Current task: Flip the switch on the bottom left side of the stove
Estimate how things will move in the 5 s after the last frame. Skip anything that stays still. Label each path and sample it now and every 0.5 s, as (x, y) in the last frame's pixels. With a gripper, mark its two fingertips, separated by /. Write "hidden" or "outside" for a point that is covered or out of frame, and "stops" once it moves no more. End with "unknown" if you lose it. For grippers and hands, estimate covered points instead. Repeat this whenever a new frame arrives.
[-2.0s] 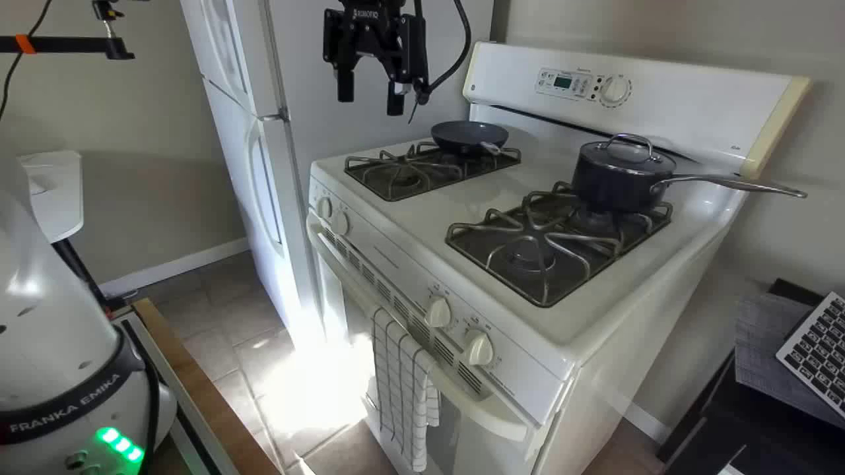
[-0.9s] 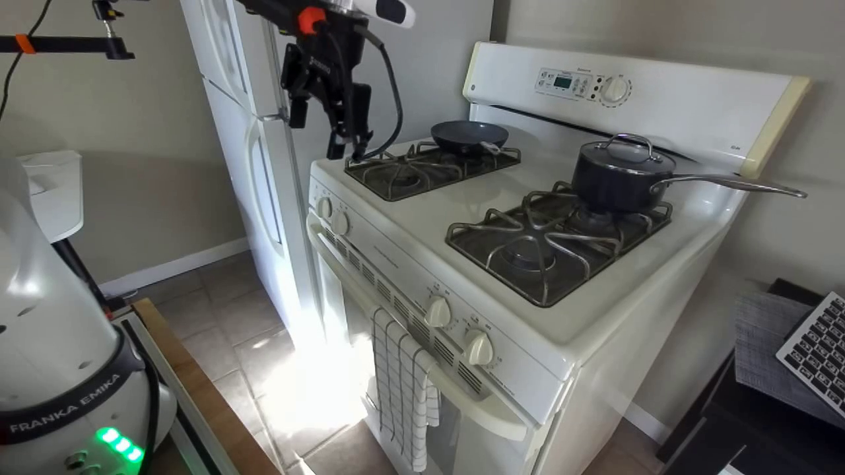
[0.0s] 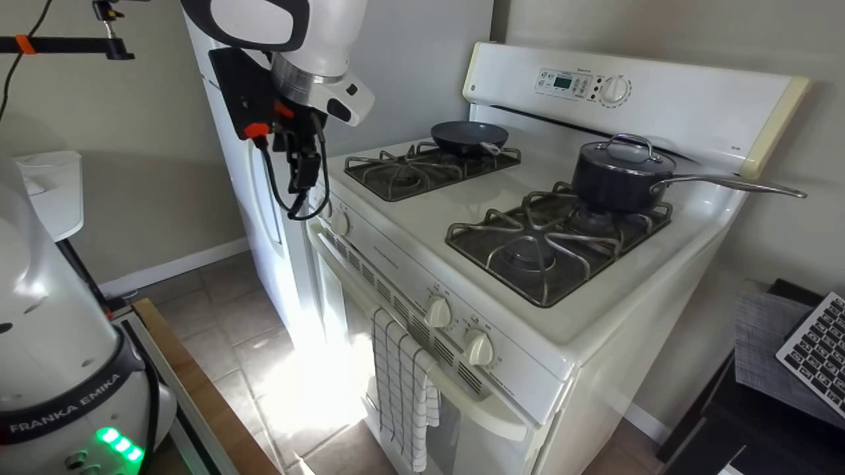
gripper: (294, 192)/(279, 154) (294, 192)/(279, 154) (294, 192)/(279, 154) (308, 193)/(293, 156) (311, 195)/(300, 159) (289, 207)/(279, 176) (291, 182)/(286, 172) (297, 177)/(295, 173) (303, 182)/(303, 181) (297, 192)/(296, 192) (306, 194)/(306, 194)

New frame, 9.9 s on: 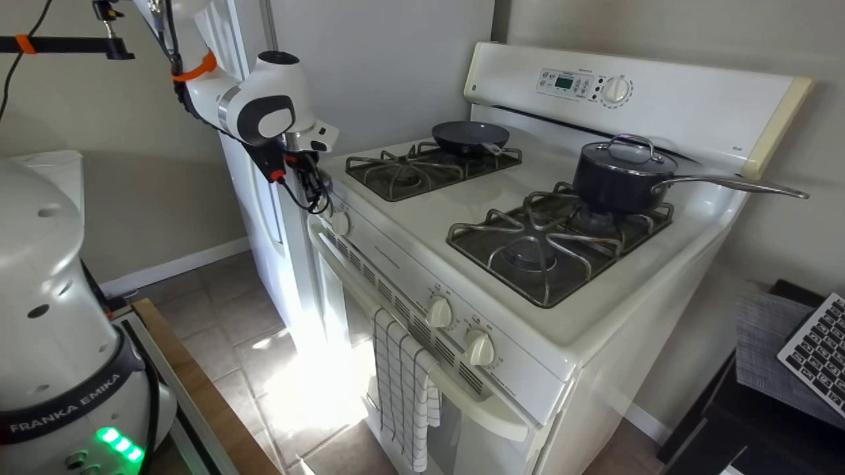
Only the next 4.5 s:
gripper: (312, 200)/(312, 200) (314, 203)/(314, 203) (315, 204)/(310, 199) (317, 200)/(309, 191) (319, 194)/(307, 181) (319, 185)/(302, 167) (318, 184)/(300, 166) (316, 183)/(298, 165) stops

